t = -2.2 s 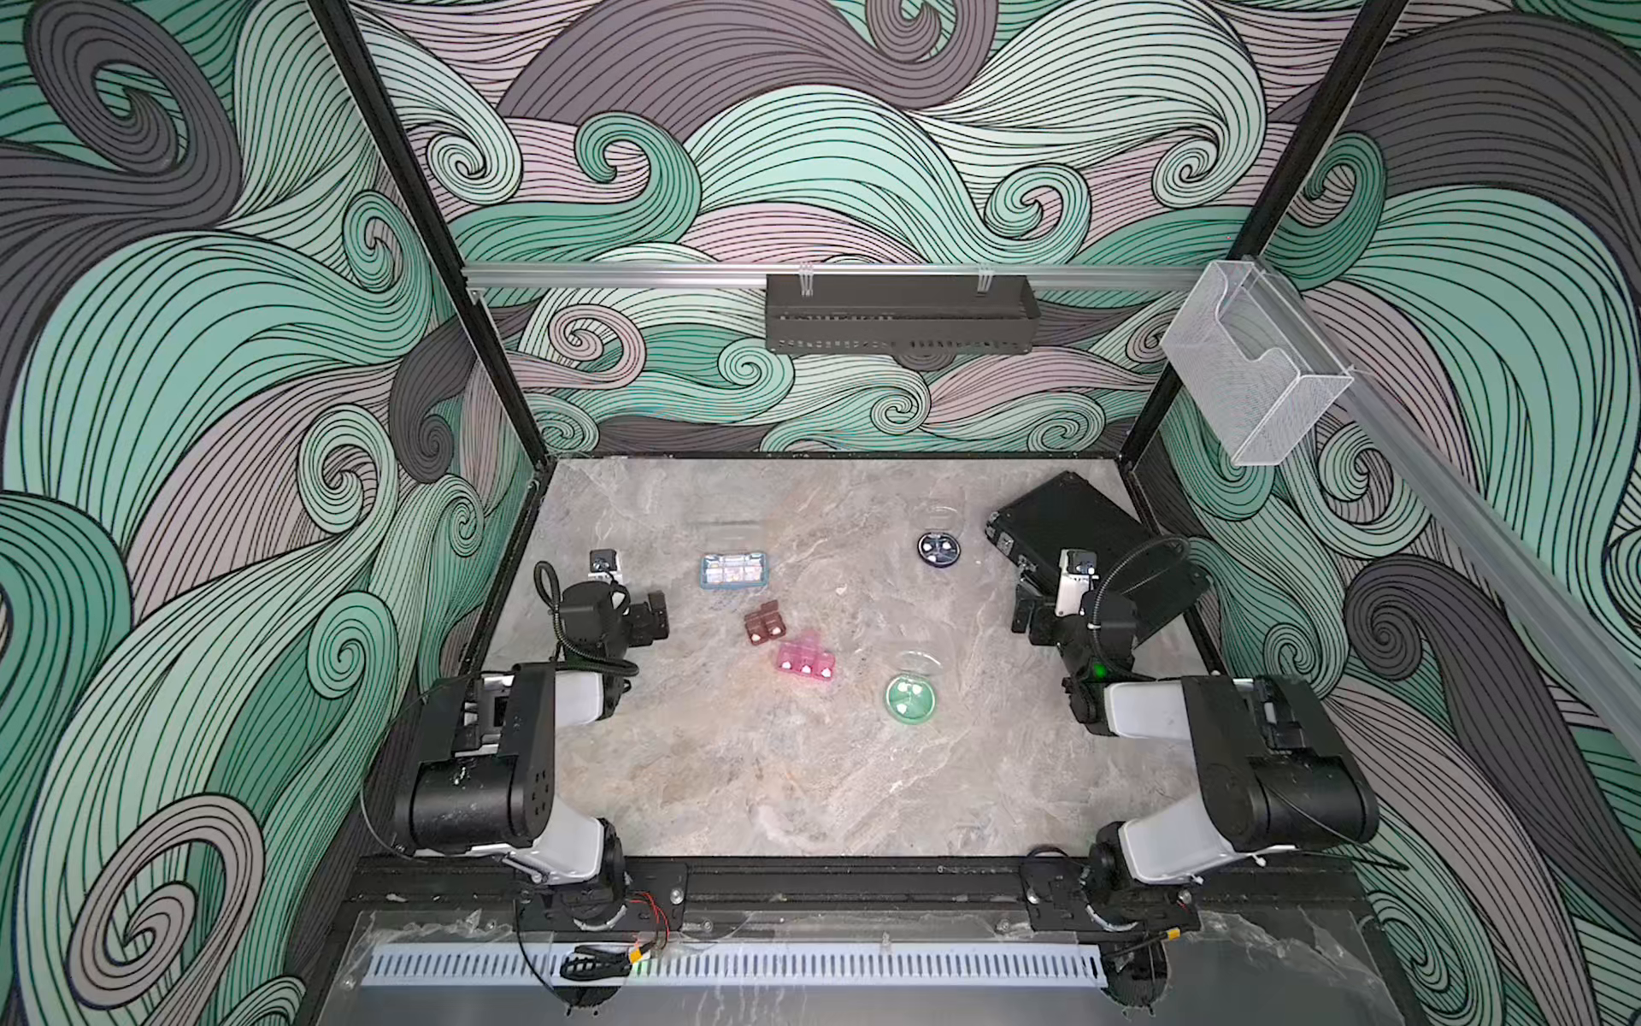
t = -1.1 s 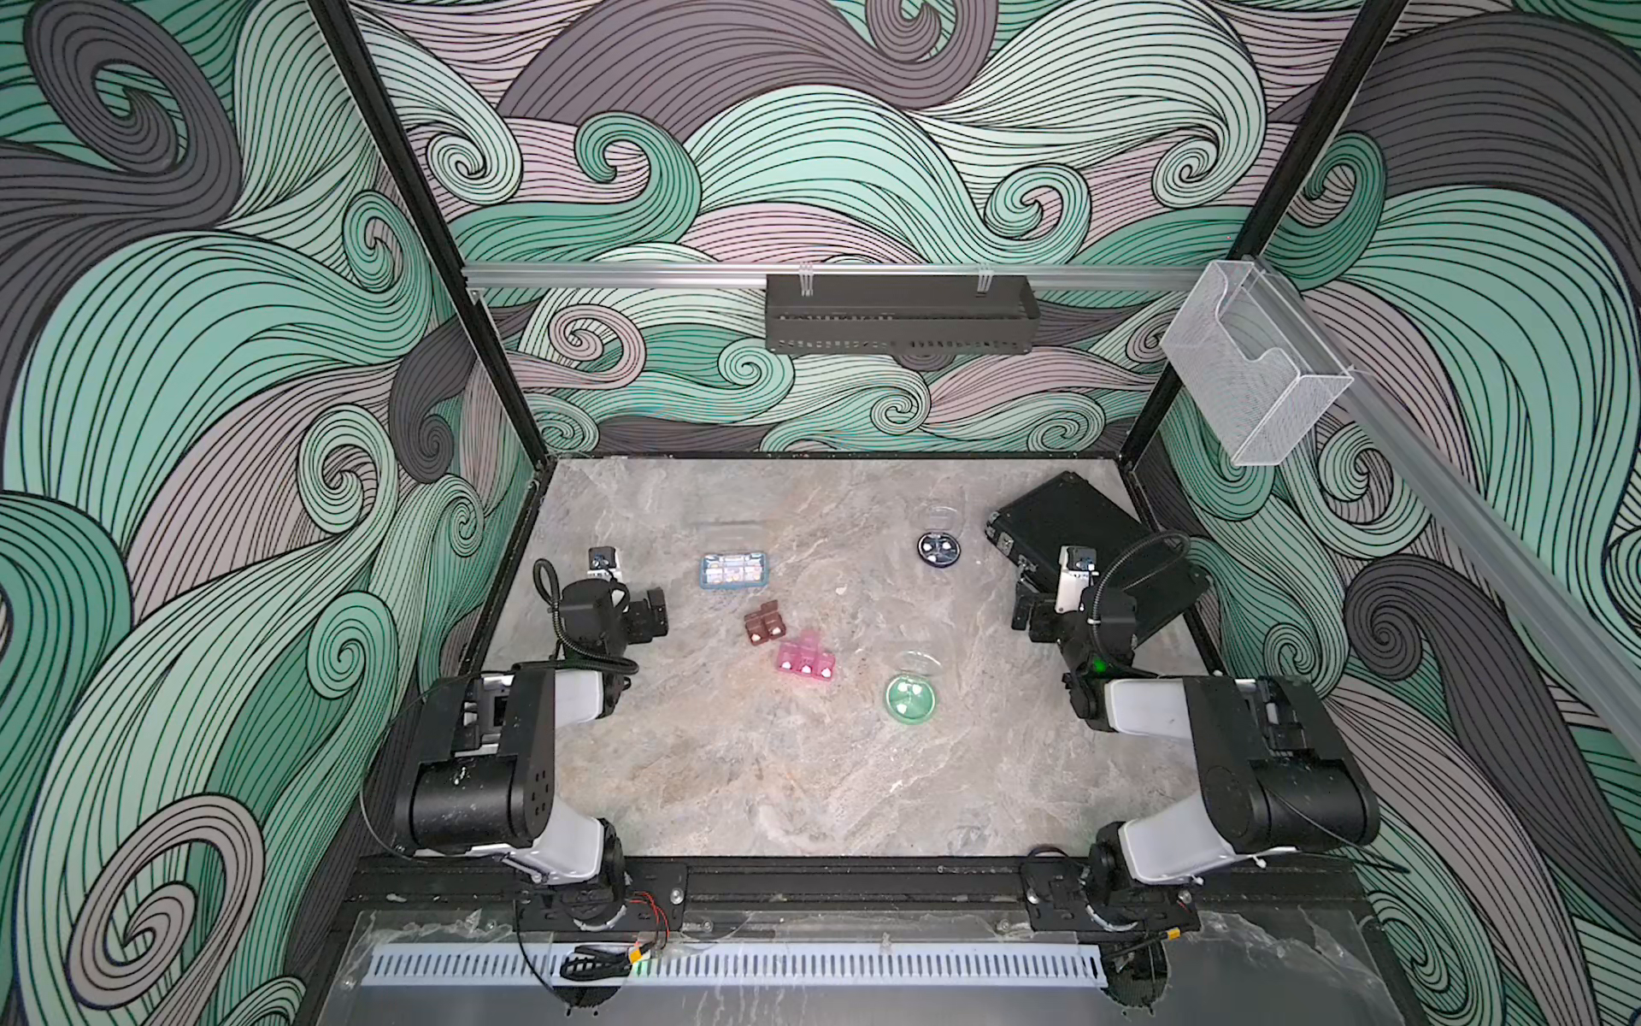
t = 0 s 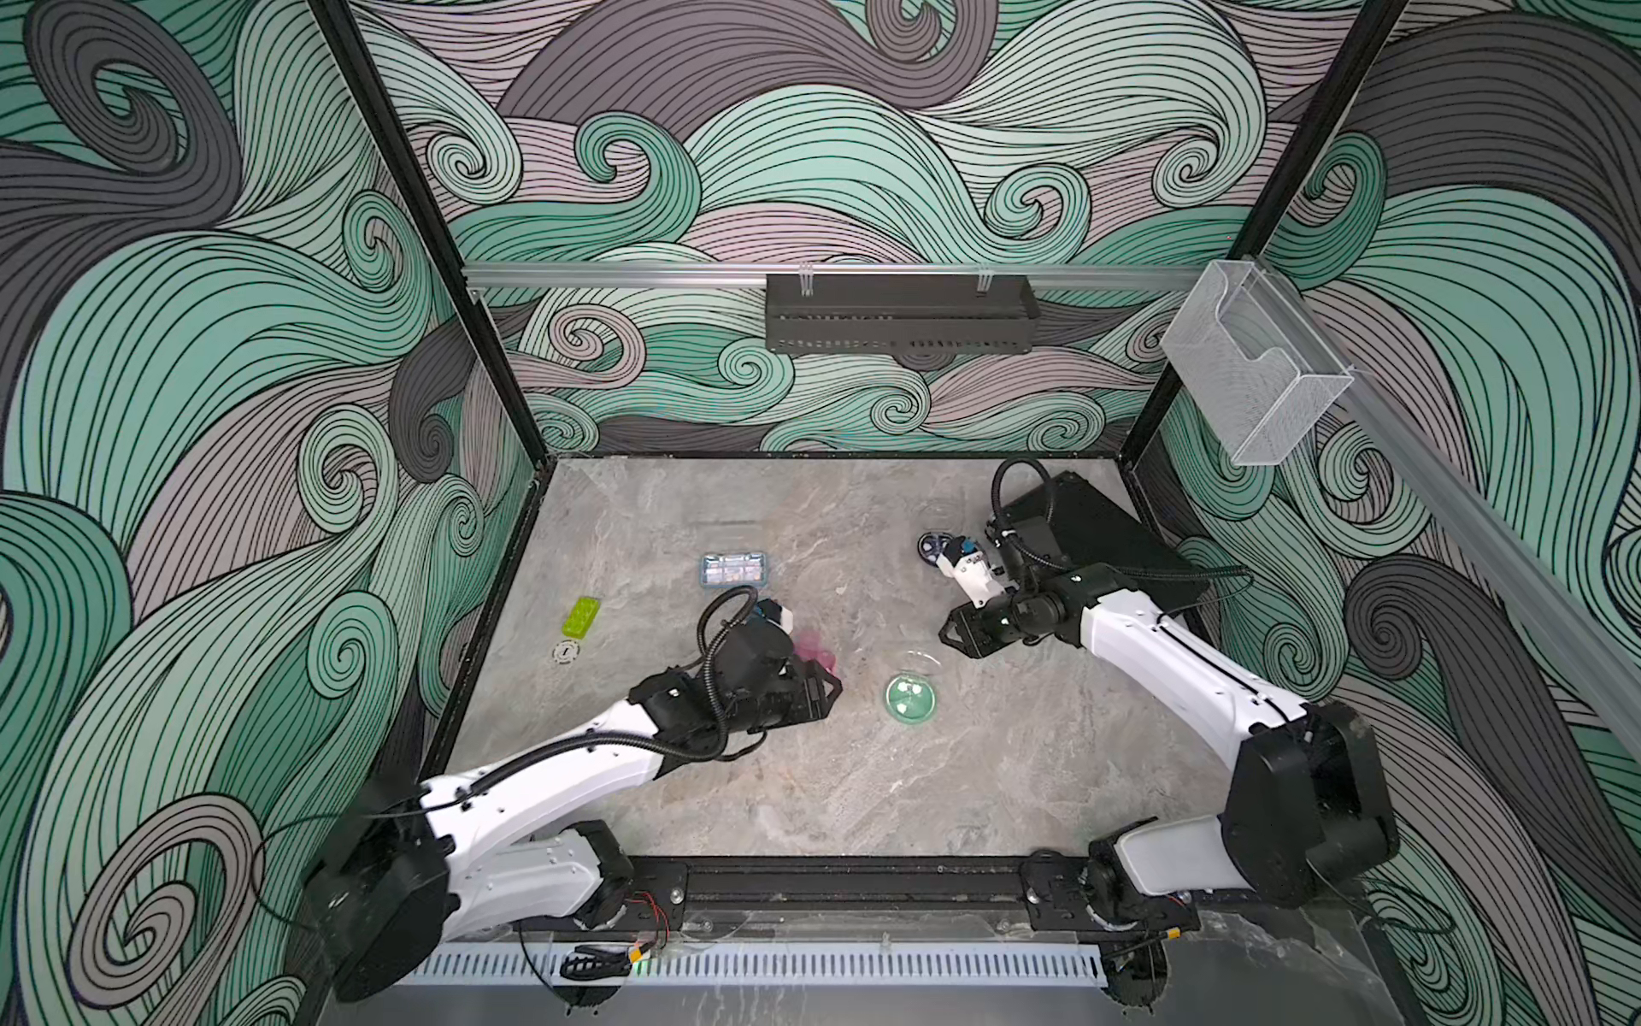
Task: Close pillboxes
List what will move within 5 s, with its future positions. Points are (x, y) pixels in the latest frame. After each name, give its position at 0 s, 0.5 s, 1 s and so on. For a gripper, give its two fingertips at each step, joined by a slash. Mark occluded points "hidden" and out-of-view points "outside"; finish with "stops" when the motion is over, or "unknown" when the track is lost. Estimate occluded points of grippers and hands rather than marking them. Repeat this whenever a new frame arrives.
robot's left gripper: (807, 692)/(838, 685) (857, 702)/(882, 692) (869, 711)/(893, 701) (876, 708)/(896, 701) (880, 711)/(896, 704) (884, 709)/(896, 704) (887, 709)/(897, 704) (885, 707)/(897, 702) (881, 705)/(897, 698) (861, 704)/(880, 697) (858, 710)/(879, 703)
robot's right gripper: (941, 639)/(955, 632) (923, 642)/(940, 631) (918, 644)/(933, 634) (916, 644)/(928, 636) (915, 648)/(926, 640) (913, 662)/(922, 655) (907, 674)/(916, 666) (905, 683)/(915, 675) (902, 691)/(914, 682) stops

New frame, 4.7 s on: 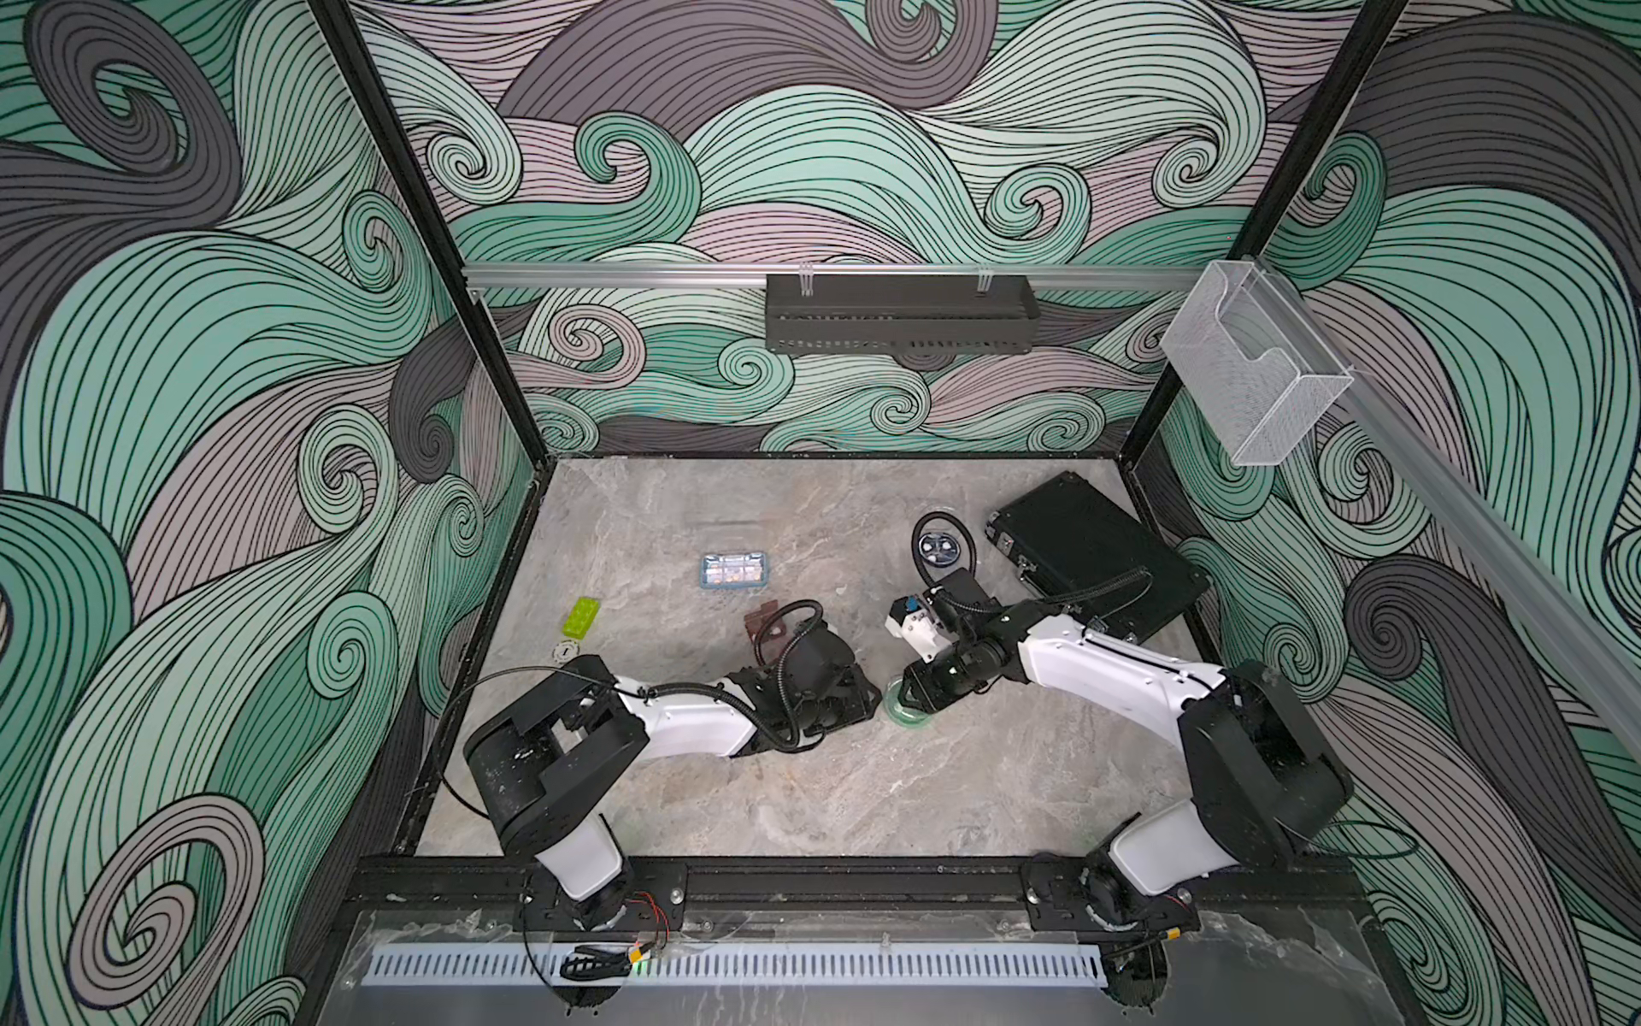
robot's left gripper: (860, 703)/(879, 695) (859, 711)/(881, 703) (866, 711)/(888, 703) (872, 708)/(893, 701) (875, 708)/(891, 702) (876, 709)/(890, 703) (859, 684)/(882, 678) (748, 674)/(768, 666) (741, 680)/(756, 671) (763, 672)/(777, 665) (771, 662)/(782, 656)
robot's right gripper: (900, 702)/(912, 695) (904, 701)/(916, 694) (902, 704)/(927, 688) (904, 704)/(926, 690) (902, 706)/(926, 691) (900, 707)/(925, 691) (887, 683)/(914, 665) (859, 667)/(878, 649) (830, 651)/(844, 641) (819, 647)/(827, 641) (816, 652)/(822, 647)

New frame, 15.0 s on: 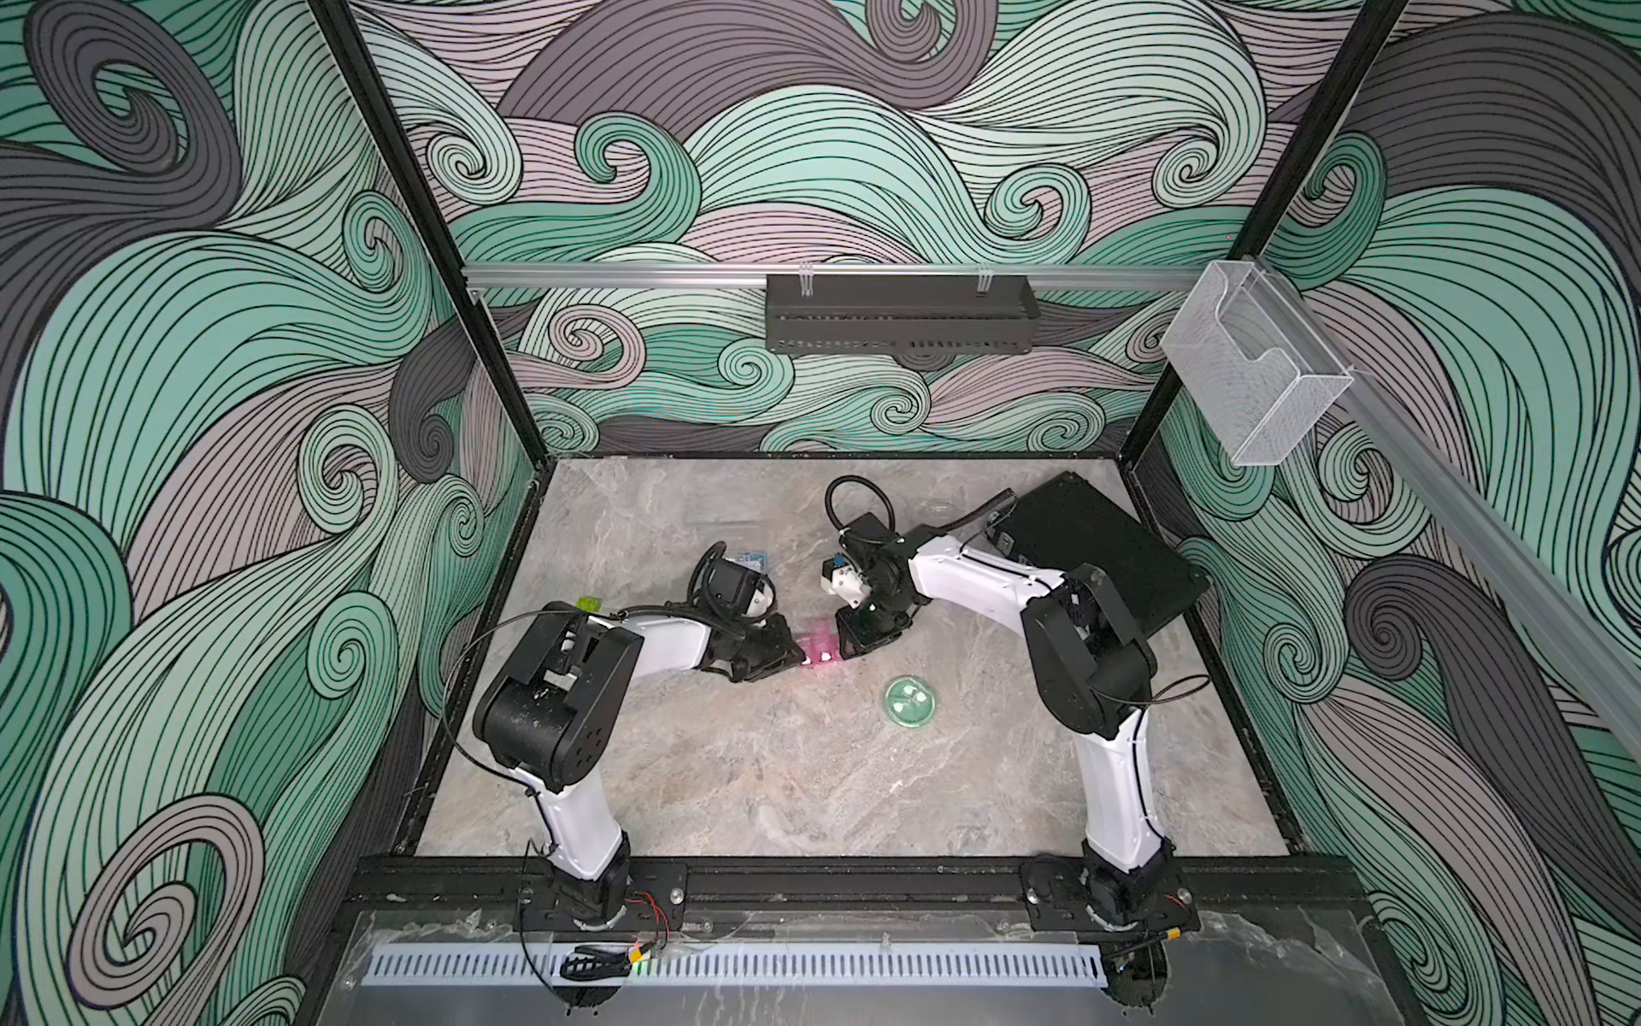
robot's right gripper: (844, 655)/(859, 649) (844, 652)/(856, 647) (845, 651)/(855, 646) (846, 650)/(856, 647) (842, 639)/(856, 633) (839, 619)/(853, 614) (836, 634)/(843, 632) (832, 647)/(840, 644) (824, 648)/(834, 644) (833, 660)/(839, 657) (835, 672)/(846, 666)

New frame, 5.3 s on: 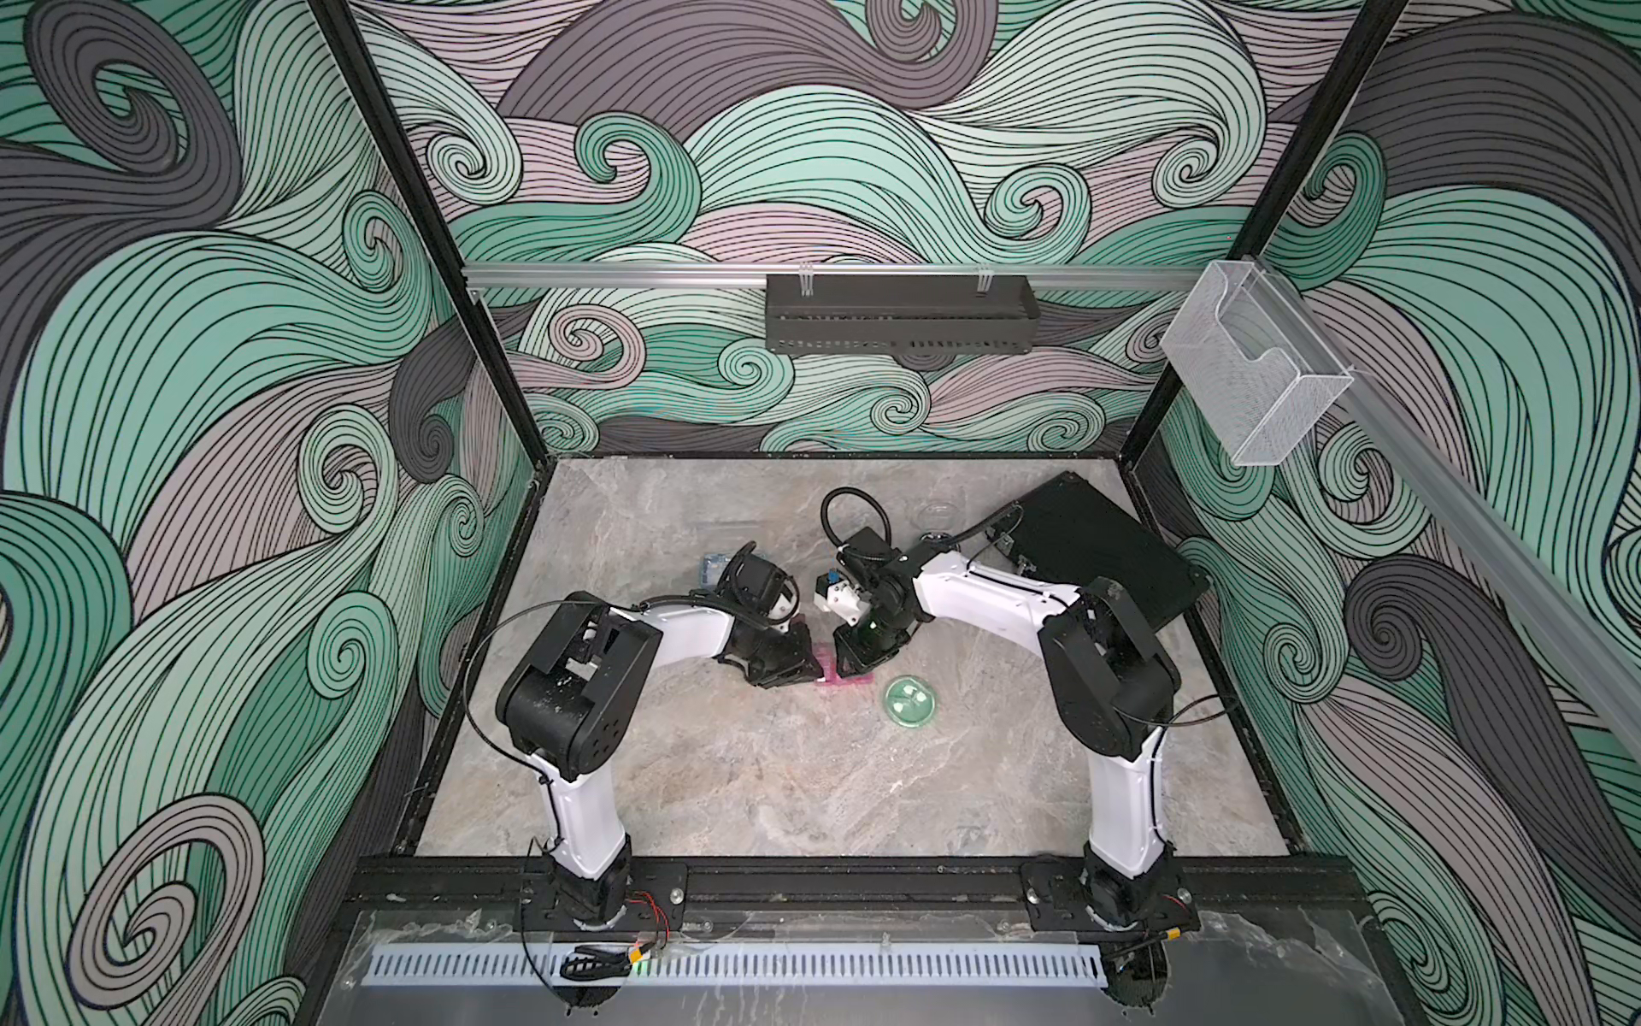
robot's left gripper: (816, 677)/(822, 675) (816, 676)/(821, 673) (816, 675)/(821, 673) (815, 675)/(820, 673) (815, 674)/(819, 673) (814, 674)/(819, 672) (809, 663)/(822, 658) (802, 713)/(809, 711) (815, 707)/(819, 705) stops
robot's right gripper: (841, 673)/(853, 667) (840, 674)/(856, 664) (843, 672)/(862, 658) (844, 671)/(867, 653) (844, 677)/(870, 658) (845, 676)/(870, 659) (843, 650)/(866, 635) (824, 640)/(836, 633) (823, 640)/(829, 636) (824, 646)/(828, 643) (829, 661)/(833, 659)

